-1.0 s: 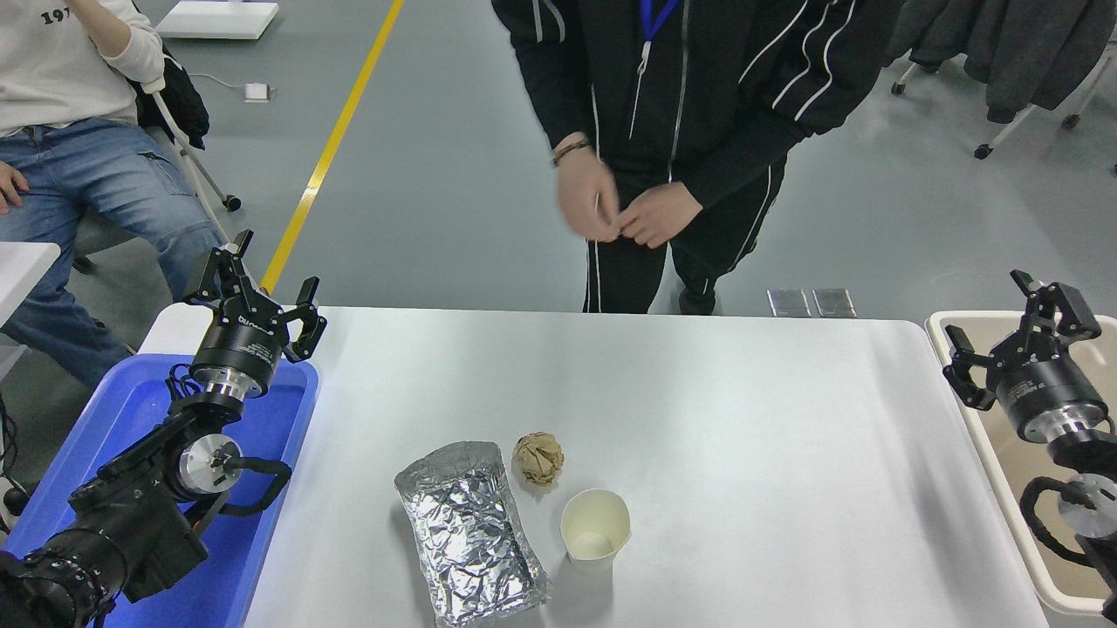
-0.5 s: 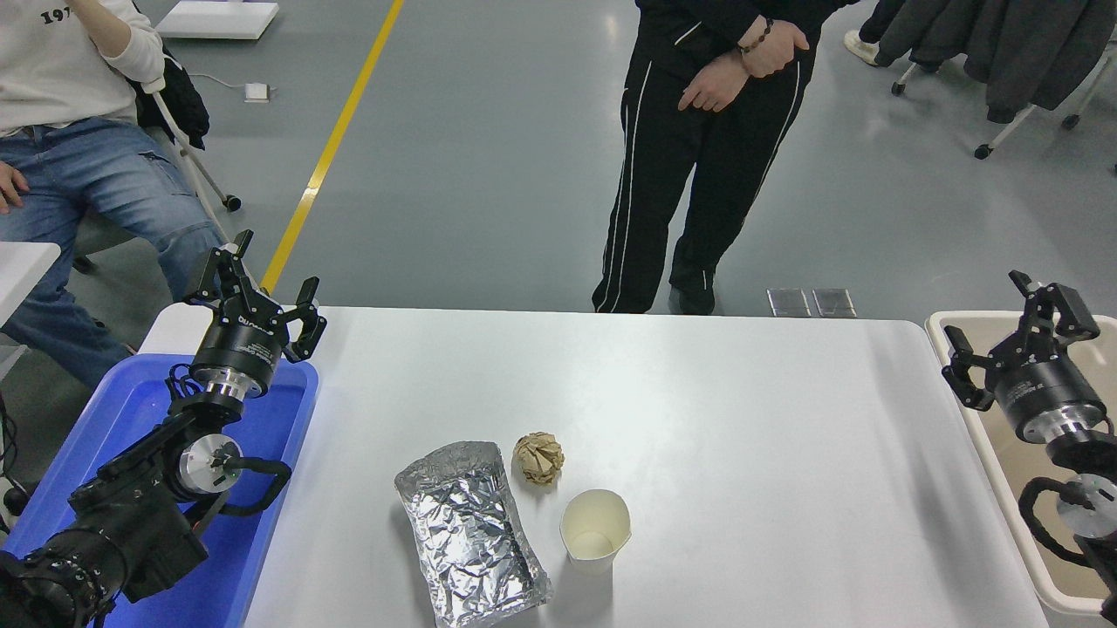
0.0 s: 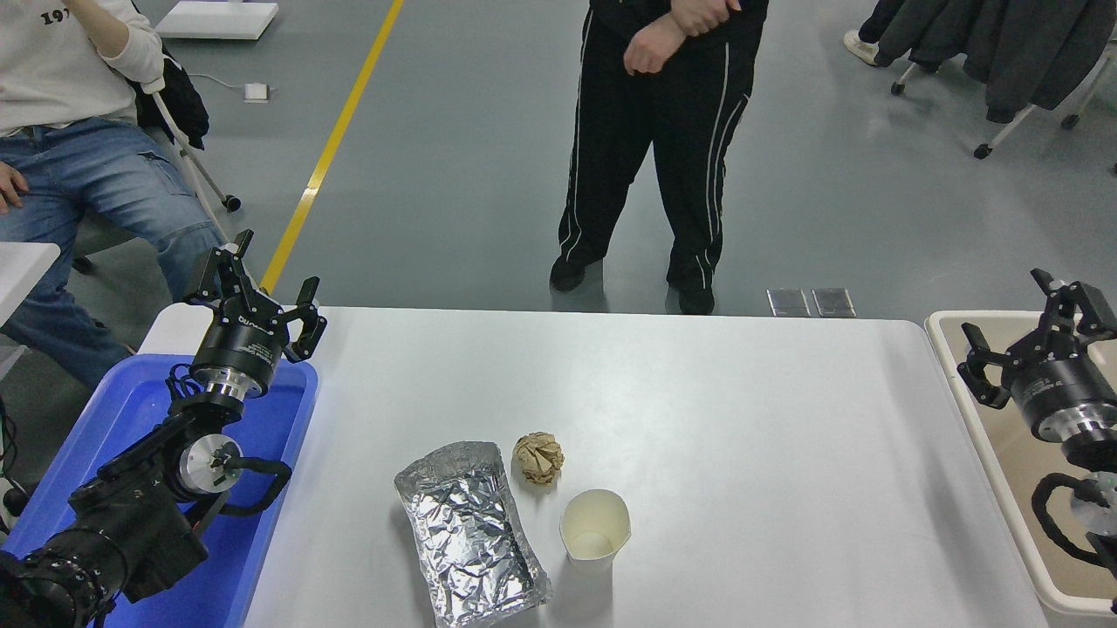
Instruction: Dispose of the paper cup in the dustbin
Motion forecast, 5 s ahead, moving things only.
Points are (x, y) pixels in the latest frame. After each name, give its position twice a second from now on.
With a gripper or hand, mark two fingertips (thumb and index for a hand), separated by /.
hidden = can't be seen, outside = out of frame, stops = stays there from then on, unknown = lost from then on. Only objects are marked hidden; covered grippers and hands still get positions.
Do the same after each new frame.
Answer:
white paper cup: (595, 529) (595, 529) (595, 529) (595, 529) (595, 529) (595, 529) (595, 529) (595, 529) (595, 529) (596, 528) (628, 521)
standing person's left hand (as seen): (634, 51)/(628, 73) (554, 25)/(554, 44) (579, 35)/(582, 56) (584, 38)/(589, 59) stops
standing person's right hand (as seen): (723, 2)/(738, 9) (612, 0)/(628, 5) (642, 0)/(657, 7) (649, 0)/(665, 7) stops
robot's right gripper: (1041, 267)/(974, 316) (1050, 264)/(981, 312) (1013, 208)/(953, 263) (845, 121)/(854, 181) (673, 271)/(725, 266) (653, 427)/(701, 398) (653, 471)/(715, 456) (602, 530)/(668, 515) (591, 519)/(654, 506) (615, 523)/(627, 518) (637, 510)/(637, 510)

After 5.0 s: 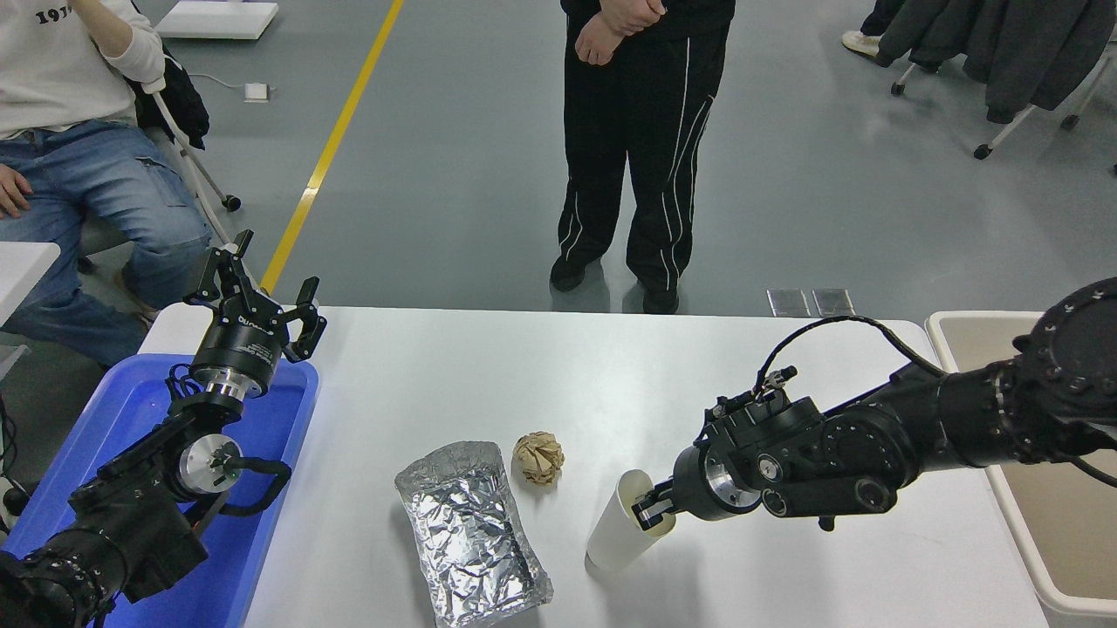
white paper cup: (628, 522) (628, 478) (625, 359) (646, 233) (765, 168) (1016, 213) hidden (1103, 427) (1100, 433) hidden hidden
standing person's left hand (as seen): (581, 44)/(588, 65) (581, 44)/(588, 65) (581, 44)/(588, 65) (581, 44)/(588, 65) (581, 44)/(588, 65) (583, 44)/(590, 65) (583, 44)/(590, 65) (584, 43)/(591, 63) (586, 42)/(593, 63) (596, 46)/(603, 67) (619, 58)/(626, 77)
standing person's right hand (as seen): (649, 2)/(665, 12) (649, 2)/(665, 12) (649, 2)/(665, 12) (649, 2)/(665, 12) (649, 2)/(665, 12) (649, 2)/(665, 12) (650, 2)/(666, 12) (652, 2)/(668, 12) (655, 2)/(670, 12) (667, 2)/(682, 14) (692, 5)/(708, 23)
robot's right gripper: (637, 510)/(637, 510) (636, 475)/(636, 475) (641, 363)/(641, 363) (655, 226)/(655, 226) (818, 131)/(818, 131) (1111, 187)/(1111, 187) outside outside outside (1108, 340)/outside outside

